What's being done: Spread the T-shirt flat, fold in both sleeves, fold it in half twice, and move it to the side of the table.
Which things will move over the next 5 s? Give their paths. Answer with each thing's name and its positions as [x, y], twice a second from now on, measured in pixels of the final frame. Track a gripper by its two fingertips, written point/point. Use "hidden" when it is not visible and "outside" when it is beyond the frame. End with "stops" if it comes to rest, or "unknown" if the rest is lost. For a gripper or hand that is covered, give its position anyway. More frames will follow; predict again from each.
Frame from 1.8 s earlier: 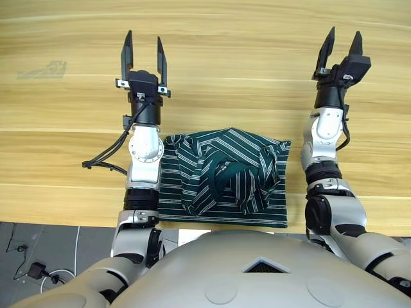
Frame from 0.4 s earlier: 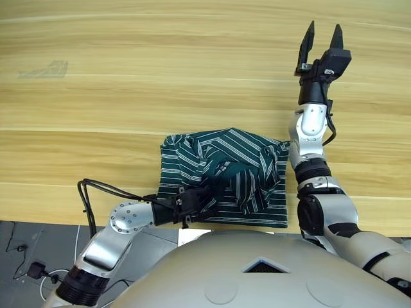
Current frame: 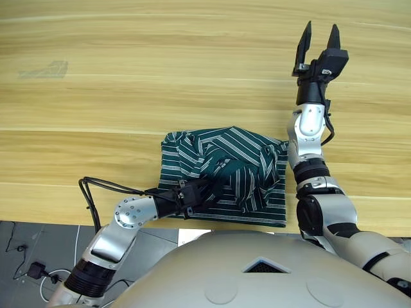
green striped T-shirt: [223, 178] [223, 177] [222, 173] [221, 172] [221, 171] [221, 171] [221, 170] [223, 145] hidden [236, 69] [231, 100]
left gripper: [214, 180]/[217, 200] [219, 182]/[220, 186] [215, 144]/[217, 148] [210, 127]/[212, 132] [211, 121]/[213, 126] [212, 119]/[214, 124] [210, 116]/[212, 121] [187, 72]/[189, 77] outside [198, 83]/[198, 87] [202, 143]/[203, 147]
right gripper: [310, 21]/[335, 24] [308, 20]/[333, 23] [298, 15]/[324, 13] [262, 99]/[279, 92] [236, 161]/[247, 149] [234, 171]/[245, 159] [239, 160]/[242, 158] [271, 93]/[274, 89] outside [258, 101]/[259, 98] [256, 150]/[256, 145]

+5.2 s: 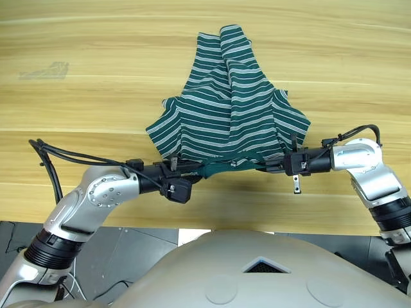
green striped T-shirt: [229, 112] [233, 125] [234, 129] [234, 129] [234, 127] [235, 127] [238, 138] [239, 129] [237, 120] stops
left gripper: [204, 166]/[204, 170] [202, 160]/[201, 187] [199, 78]/[204, 117] [203, 45]/[211, 78] [198, 61]/[204, 88] [192, 64]/[198, 91] [200, 80]/[206, 106] [196, 69]/[203, 95] [191, 52]/[201, 79] [163, 47]/[178, 71] [146, 131]/[162, 132]
right gripper: [256, 168]/[256, 164] [267, 184]/[264, 172] [264, 113]/[269, 101] [255, 77]/[262, 66] [257, 87]/[263, 75] [264, 90]/[269, 78] [263, 104]/[269, 91] [266, 95]/[274, 83] [269, 83]/[277, 72] [298, 48]/[309, 36] [319, 27]/[334, 14]

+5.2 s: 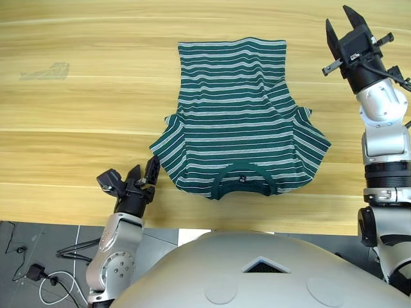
left gripper: [139, 164]/[156, 156] [148, 150]/[157, 146] [155, 148]/[157, 146] [168, 143]/[171, 141] [208, 157]/[211, 156] [191, 143]/[204, 148] [107, 99]/[123, 99] [97, 107]/[113, 106] [102, 110]/[120, 109] [106, 112]/[124, 111] [115, 116]/[132, 115]
right gripper: [327, 19]/[344, 6] [314, 31]/[330, 18] [313, 37]/[327, 24] [312, 40]/[326, 27] [311, 45]/[324, 33] [315, 64]/[327, 54] [338, 120]/[345, 117] [337, 144]/[340, 141] [329, 142]/[332, 139] [327, 149]/[331, 146] [322, 146]/[325, 144]

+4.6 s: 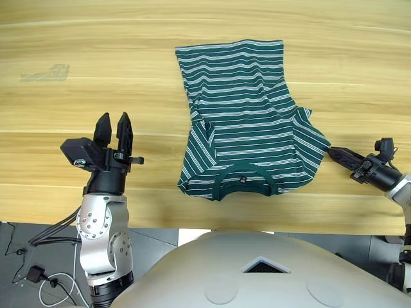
green striped T-shirt: [243, 119] [243, 119] [243, 119] [241, 119] [239, 119] [239, 119] [239, 119] [239, 119] [239, 119] [239, 119] [233, 132]
left gripper: [107, 112]/[125, 112] [116, 116]/[133, 116] [124, 117]/[140, 117] [132, 117]/[149, 118] [137, 118]/[154, 118] [140, 116]/[157, 117] [148, 121]/[158, 129] [166, 146]/[168, 156] [186, 172]/[184, 179] [189, 174]/[187, 177] [170, 182]/[169, 185]
right gripper: [327, 150]/[330, 148] [321, 145]/[324, 143] [318, 138]/[320, 136] [301, 140]/[303, 138] [282, 153]/[287, 147] [266, 170]/[274, 154] [287, 138]/[308, 107] [305, 135]/[321, 103] [302, 167]/[300, 145] [295, 172]/[293, 166] [299, 180]/[298, 176]

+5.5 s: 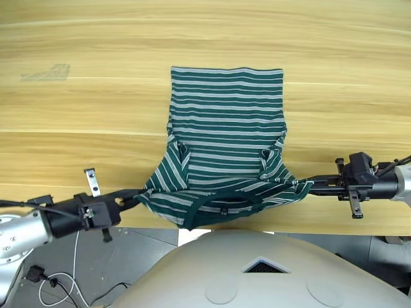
green striped T-shirt: [226, 148] [223, 135] [220, 123] [218, 115] [218, 113] [222, 114] [233, 117] [243, 120] [220, 126] [218, 143] [218, 147]
left gripper: [145, 191]/[145, 196] [146, 149]/[149, 156] [147, 106]/[152, 117] [136, 71]/[149, 85] [110, 34]/[141, 50] [101, 3]/[141, 19] [108, 10]/[145, 31] [115, 17]/[150, 42] [133, 24]/[165, 48] [136, 38]/[165, 61] [149, 80]/[170, 104]
right gripper: [306, 188]/[306, 182] [300, 143]/[304, 136] [295, 98]/[302, 90] [291, 67]/[300, 59] [276, 70]/[282, 60] [261, 94]/[263, 81] [273, 115]/[275, 103] [284, 135]/[287, 126] [247, 158]/[246, 146] [249, 177]/[248, 164] [254, 154]/[255, 139]

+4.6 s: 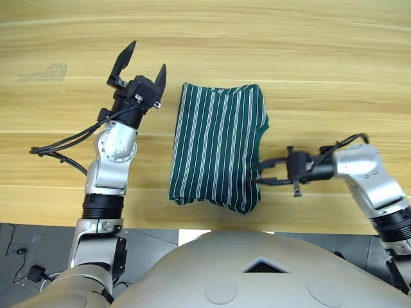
green striped T-shirt: [218, 147] [218, 147] [218, 147] [220, 148] [221, 148] [220, 149] [220, 145] [219, 142] [217, 147] [214, 135] [209, 133]
left gripper: [136, 40]/[164, 64] [153, 90]/[171, 114] [162, 159]/[161, 175] [181, 169]/[179, 188] [186, 180]/[184, 192] [186, 185]/[184, 190] [177, 182]/[176, 186] [168, 172]/[168, 177] [165, 145]/[166, 151] [158, 109]/[163, 115] [134, 80]/[152, 92]
right gripper: [252, 182]/[250, 168] [254, 147]/[256, 132] [268, 179]/[267, 163] [260, 191]/[261, 176] [257, 196]/[256, 184] [256, 195]/[254, 190] [264, 178]/[263, 174] [271, 158]/[271, 153] [267, 138]/[268, 134] [258, 103]/[263, 95] [259, 78]/[276, 59]

